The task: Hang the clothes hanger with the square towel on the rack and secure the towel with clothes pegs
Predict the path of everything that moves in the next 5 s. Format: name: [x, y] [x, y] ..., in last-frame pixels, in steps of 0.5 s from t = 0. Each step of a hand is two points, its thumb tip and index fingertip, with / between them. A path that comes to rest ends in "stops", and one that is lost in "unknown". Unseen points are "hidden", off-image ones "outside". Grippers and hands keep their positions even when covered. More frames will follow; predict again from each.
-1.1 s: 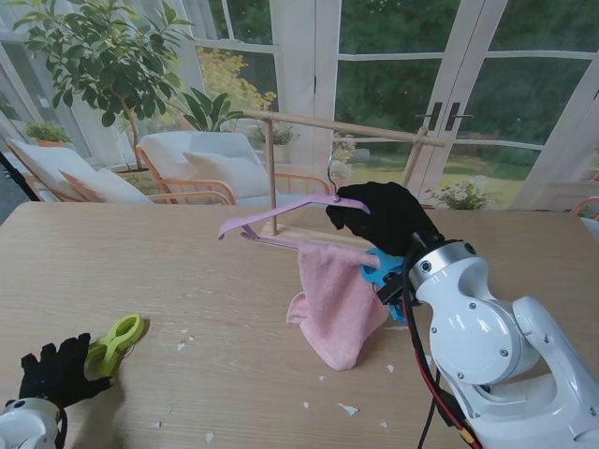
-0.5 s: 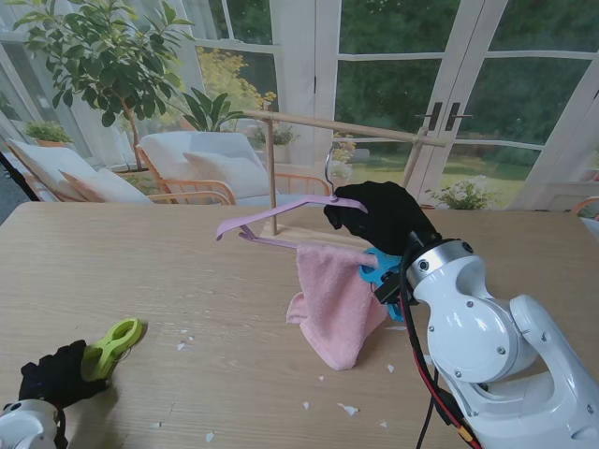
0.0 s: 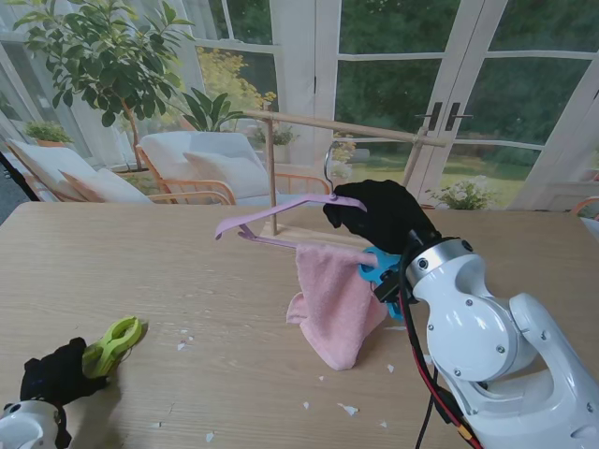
purple clothes hanger: [336, 225] [336, 225] [338, 224] [343, 218] [343, 209] [341, 210] [334, 210] [330, 209] [328, 210] [332, 210] [342, 211]
green clothes peg: [113, 346] [113, 343] [134, 322] [180, 297] [226, 280] [240, 266] [259, 242] [265, 242] [271, 243] [272, 245] [281, 246]
blue clothes peg: [387, 279] [387, 279] [387, 277] [386, 273] [383, 268] [381, 268] [375, 269] [371, 270] [369, 270] [374, 270] [383, 268]
left robot hand: [107, 381]/[82, 341] [107, 378]/[82, 340] [128, 356]/[108, 315] [166, 332]/[154, 283] [205, 312]/[203, 257] [216, 299]/[219, 244] [238, 275]/[247, 222] [247, 271]/[261, 221] [253, 274]/[272, 219] [248, 278]/[261, 211] [227, 275]/[224, 211]
right robot hand: [326, 208]/[335, 192] [326, 208]/[335, 192] [325, 206]/[334, 190] [326, 199]/[335, 184] [324, 191]/[333, 176] [321, 192]/[330, 176] [314, 193]/[322, 178] [309, 193]/[317, 178] [306, 195]/[314, 180] [312, 194]/[319, 179] [324, 194]/[332, 180]

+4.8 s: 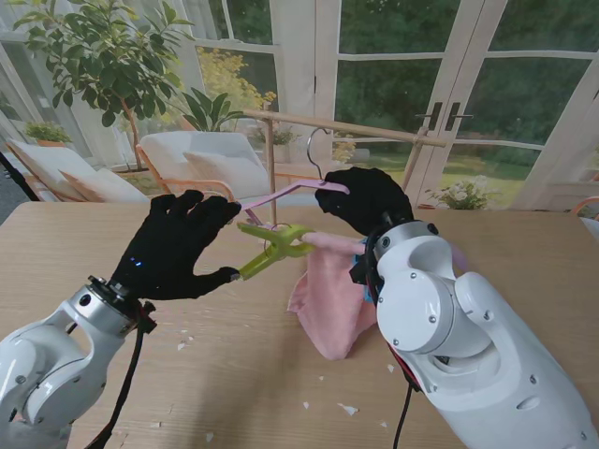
purple clothes hanger: [338, 210] [348, 212] [354, 195] [359, 189] [363, 188] [362, 192] [359, 193] stops
pink square towel: [335, 294] [343, 297] [347, 290] [348, 284] [350, 283] [350, 284] [350, 281] [349, 278] stops
green clothes peg: [276, 246] [290, 246] [298, 230] [302, 220] [306, 217] [307, 219] [311, 210] [309, 207] [306, 205] stops
blue clothes peg: [379, 269] [390, 265] [391, 246] [392, 236] [393, 233] [390, 236] [383, 235] stops
left robot hand: [239, 275]/[240, 206] [207, 274]/[197, 221] [213, 293]/[207, 239] [219, 302]/[212, 253] [218, 306]/[211, 258] [219, 308]/[212, 259] [218, 307]/[211, 259] [217, 306]/[211, 258] [216, 305]/[210, 257] [216, 304]/[210, 256] [223, 310]/[217, 262]
right robot hand: [318, 194]/[326, 179] [334, 195]/[343, 181] [341, 180]/[349, 167] [346, 173]/[355, 162] [351, 174]/[359, 162] [350, 181]/[357, 169] [348, 187]/[353, 170] [345, 182]/[359, 162] [341, 178]/[365, 154] [338, 192]/[365, 162] [307, 241]/[324, 200]

